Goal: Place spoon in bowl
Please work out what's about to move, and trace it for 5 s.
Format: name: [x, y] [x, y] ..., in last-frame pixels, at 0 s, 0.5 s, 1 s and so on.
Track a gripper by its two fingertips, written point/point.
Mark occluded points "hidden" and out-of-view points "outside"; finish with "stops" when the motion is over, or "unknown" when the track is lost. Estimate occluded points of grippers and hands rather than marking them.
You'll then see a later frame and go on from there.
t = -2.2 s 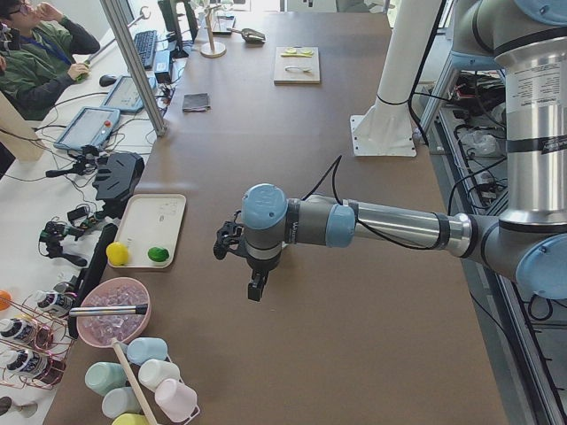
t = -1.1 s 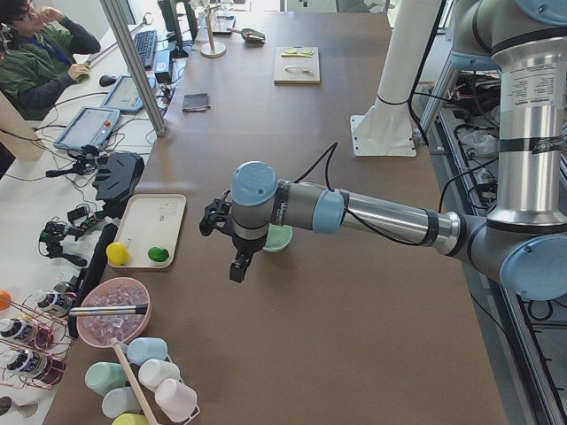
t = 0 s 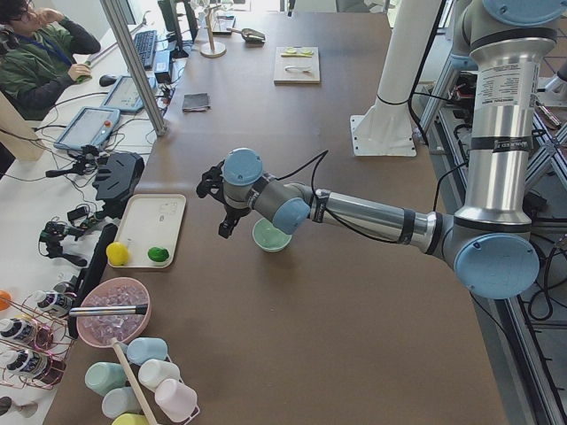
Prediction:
light green bowl: [272, 235] [272, 235] [272, 235] [272, 235] hidden hidden hidden [278, 126] stops
robot's left gripper: [228, 234]/[243, 210] [246, 246]/[259, 223] [260, 257]/[271, 234] [266, 256]/[273, 241] [263, 228]/[263, 227] [258, 175]/[259, 174] [274, 141]/[274, 140] [275, 138]/[276, 132] [262, 138]/[267, 120] [241, 183]/[252, 163] [238, 208]/[251, 188]
robot's right gripper: [289, 17]/[289, 11] [289, 36]/[291, 30] [290, 40]/[292, 33] [290, 40]/[292, 33] [290, 39]/[292, 33] [290, 39]/[292, 33] [290, 39]/[292, 33] [290, 40]/[292, 33] [290, 41]/[292, 34] [292, 51]/[295, 44] [295, 64]/[297, 57]

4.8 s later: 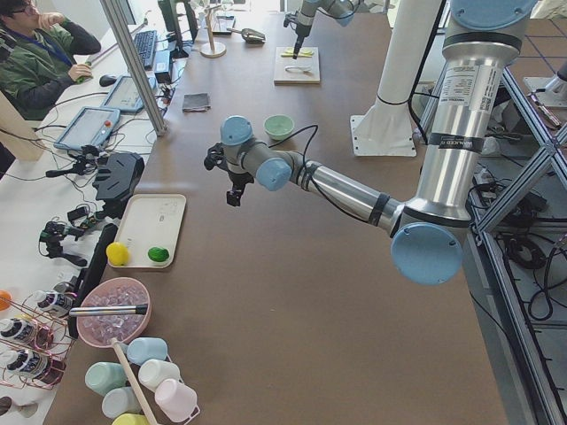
white spoon: [299, 68] [299, 68] [299, 68] [299, 68] [297, 70] [289, 87] [283, 101] [279, 109] [276, 117] [273, 123] [273, 123]
robot's left gripper: [237, 204]/[250, 184] [238, 209]/[251, 189] [238, 209]/[251, 189] [238, 209]/[251, 188] [238, 208]/[251, 188] [238, 208]/[251, 188] [238, 208]/[251, 187] [238, 208]/[251, 187] [238, 208]/[251, 188] [238, 211]/[251, 190] [244, 229]/[256, 207]
robot's right gripper: [294, 60]/[297, 52] [294, 69]/[296, 63] [294, 71]/[296, 66] [294, 71]/[295, 67] [295, 69]/[295, 67] [287, 80]/[288, 78] [276, 106]/[278, 104] [273, 115]/[276, 113] [267, 112]/[276, 105] [267, 87]/[274, 77] [271, 52]/[272, 41]

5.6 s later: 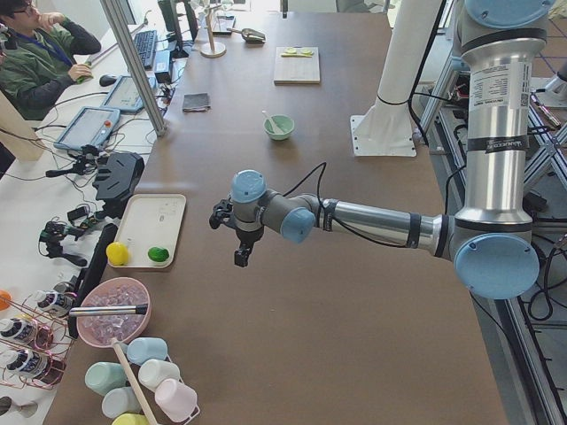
robot's left gripper: [244, 265]/[256, 242] [230, 284]/[246, 256] [234, 294]/[249, 265] [235, 296]/[250, 266] stops
robot's right gripper: [285, 19]/[283, 10] [298, 9]/[297, 1] stops

